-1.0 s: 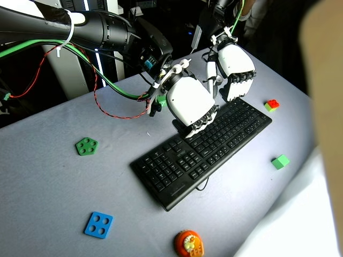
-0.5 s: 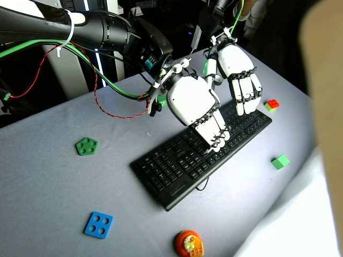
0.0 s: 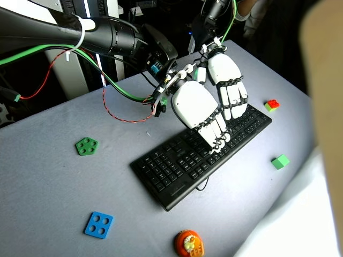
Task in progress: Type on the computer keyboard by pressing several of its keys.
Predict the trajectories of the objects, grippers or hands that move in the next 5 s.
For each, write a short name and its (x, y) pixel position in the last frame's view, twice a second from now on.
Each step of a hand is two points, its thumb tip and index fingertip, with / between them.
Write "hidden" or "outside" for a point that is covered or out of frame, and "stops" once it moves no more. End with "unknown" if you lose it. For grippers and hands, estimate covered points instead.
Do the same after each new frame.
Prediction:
left white robot hand: (211, 116)/(228, 140) (207, 116)/(221, 138) (205, 114)/(213, 133) (206, 114)/(215, 133) (207, 114)/(216, 134) (208, 114)/(218, 134) (210, 111)/(224, 133) (212, 110)/(229, 134) (212, 111)/(230, 135) (213, 109)/(230, 131) (214, 106)/(231, 128)
right white robot hand: (200, 100)/(228, 119) (203, 106)/(230, 124) (205, 108)/(229, 126) (206, 108)/(228, 126) (205, 109)/(229, 128) (206, 109)/(229, 128) (208, 109)/(233, 128) (213, 108)/(243, 125) (211, 107)/(242, 125) stops

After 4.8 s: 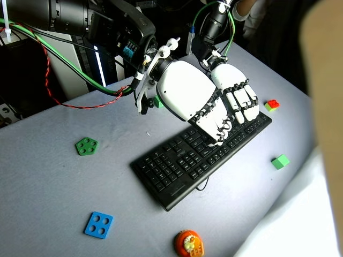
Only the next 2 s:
left white robot hand: (213, 107)/(230, 128) (214, 105)/(231, 127) (215, 105)/(232, 127) (215, 105)/(219, 120) (214, 103)/(215, 110)
right white robot hand: (210, 107)/(241, 123) (209, 108)/(239, 125) (211, 102)/(242, 124) (211, 87)/(234, 111) (212, 84)/(227, 96)

